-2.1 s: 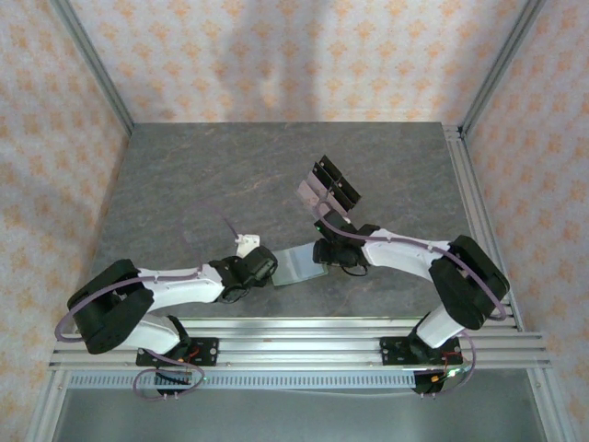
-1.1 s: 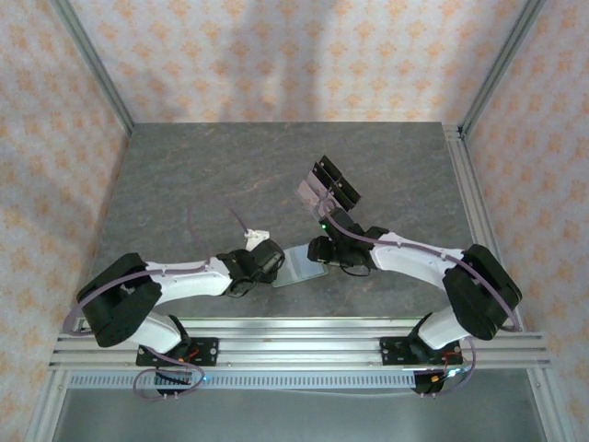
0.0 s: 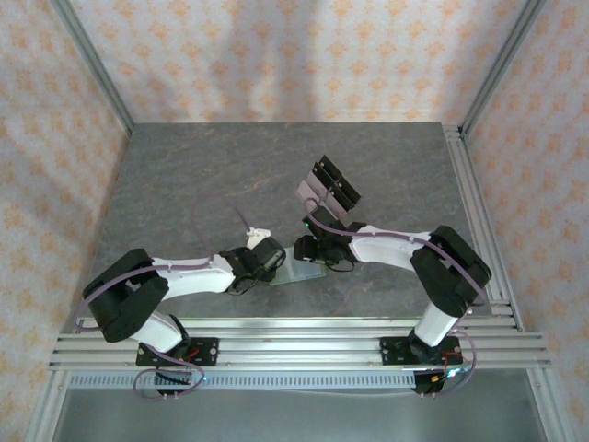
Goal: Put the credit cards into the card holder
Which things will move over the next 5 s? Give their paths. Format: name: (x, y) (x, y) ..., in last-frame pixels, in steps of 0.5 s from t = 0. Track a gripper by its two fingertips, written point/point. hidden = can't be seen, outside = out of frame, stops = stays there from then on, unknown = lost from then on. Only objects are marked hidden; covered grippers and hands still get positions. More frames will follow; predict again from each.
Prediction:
green card holder with clear sleeves: (295, 264) (294, 264) (290, 266) (286, 267) (285, 267) (285, 267) (284, 267) (280, 270) stops
robot's left gripper: (249, 258)/(269, 261) (249, 258)/(269, 261) (247, 250)/(267, 252) (232, 244)/(253, 243) (215, 242)/(236, 239) (219, 249)/(240, 246) (223, 251)/(244, 249) (224, 251)/(245, 249) (219, 250)/(240, 248) (202, 245)/(224, 241) (212, 248)/(233, 245)
robot's right gripper: (299, 253)/(315, 256) (289, 254)/(304, 257) (279, 256)/(294, 260) (261, 257)/(276, 260) (247, 257)/(263, 259) (278, 245)/(295, 245) (285, 258)/(302, 257) (273, 261)/(289, 262) (253, 268)/(269, 268) (238, 259)/(254, 259) (275, 248)/(292, 246)

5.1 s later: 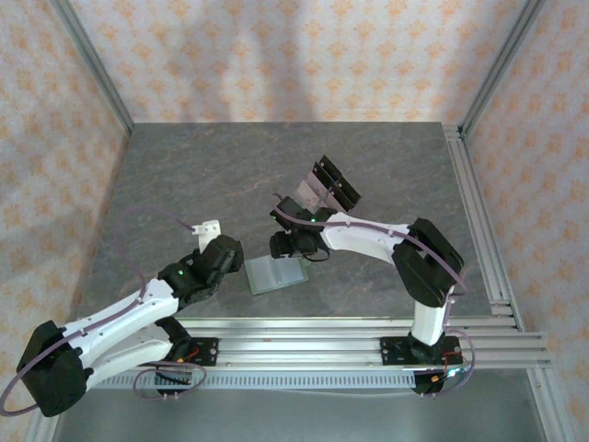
robot's left gripper: (213, 249)/(234, 245) (214, 248)/(235, 244) (216, 248)/(236, 244) (216, 248)/(237, 244) (216, 248)/(237, 244) (217, 248)/(238, 245) (212, 245)/(233, 241) (203, 245)/(224, 239) (216, 251)/(238, 247) (222, 250)/(244, 247) (222, 251)/(244, 247)
robot's right gripper: (278, 250)/(295, 248) (284, 257)/(301, 255) (280, 258)/(297, 255) (280, 262)/(296, 259) (268, 265)/(283, 264) (255, 270)/(271, 269) (238, 273)/(254, 271) (232, 248)/(248, 248) (306, 202)/(318, 201) (325, 209)/(334, 205) (328, 213)/(333, 211)

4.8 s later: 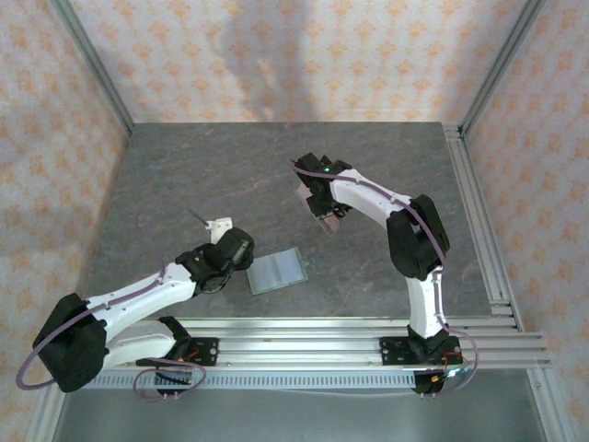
green card holder with clear sleeves: (276, 271) (276, 271) (276, 271) (276, 271) (276, 271) (281, 262) (283, 258) stops
pink credit card: (325, 216) (325, 216) (322, 214) hidden (295, 246) (297, 250) (298, 252) (294, 250) (291, 251) stops
robot's left gripper: (222, 251)/(244, 247) (222, 250)/(244, 247) (223, 248)/(246, 245) (226, 253)/(248, 252) (231, 271)/(252, 272) (238, 265)/(257, 267) (237, 252)/(258, 253) (241, 254)/(262, 256) (239, 257)/(259, 259) stops
robot's right gripper: (327, 211)/(334, 208) (329, 213)/(331, 212) (326, 212)/(326, 212) (319, 197)/(319, 197) (301, 243)/(301, 243) (301, 250)/(302, 250) (304, 252)/(304, 252) (298, 248)/(298, 249) stops

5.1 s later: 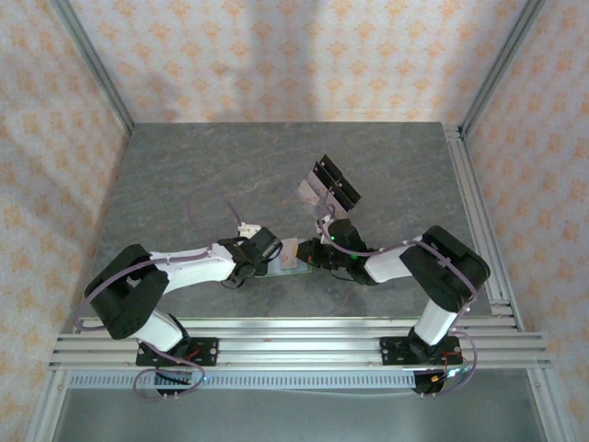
robot's left gripper: (238, 258)/(258, 260) (238, 258)/(258, 260) (238, 258)/(258, 260) (238, 258)/(258, 260) (238, 258)/(258, 260) (238, 258)/(258, 260) (238, 258)/(258, 260) (238, 258)/(258, 260) (236, 258)/(257, 259) (229, 253)/(252, 253) (225, 257)/(246, 258)

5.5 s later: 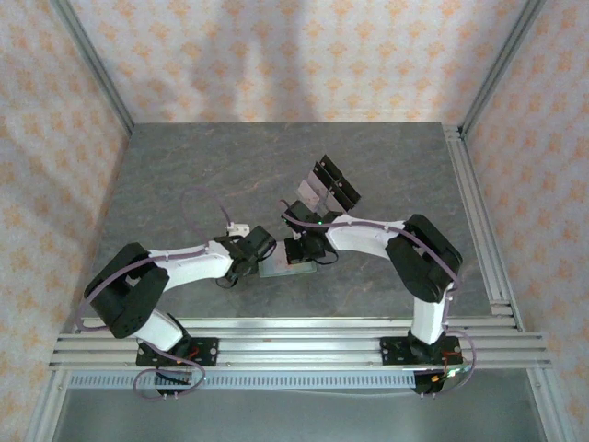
robot's right gripper: (294, 257)/(294, 257) (284, 257)/(284, 257) (284, 255)/(284, 255) (288, 254)/(288, 254) (286, 257)/(286, 257) (283, 256)/(283, 256) (285, 242)/(295, 241) (291, 249)/(303, 247) (292, 250)/(305, 249) (286, 251)/(299, 251) (279, 251)/(292, 252)

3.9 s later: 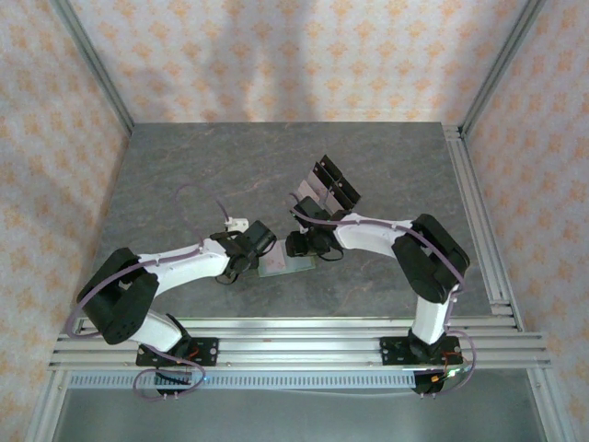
robot's left gripper: (225, 254)/(247, 253) (226, 254)/(247, 254) (231, 253)/(252, 252) (249, 260)/(270, 261) (258, 261)/(279, 263) (257, 260)/(278, 262) (255, 260)/(276, 262) (250, 262)/(271, 264) (249, 262)/(269, 264) (248, 261)/(269, 263) (215, 250)/(250, 247)
robot's right gripper: (292, 250)/(305, 249) (288, 251)/(302, 251) (279, 251)/(292, 252) (277, 251)/(290, 253) (276, 251)/(288, 253) (271, 252)/(283, 255) (270, 252)/(282, 255) (268, 252)/(281, 255) (277, 233)/(290, 236) (270, 248)/(283, 251) (250, 242)/(263, 246)

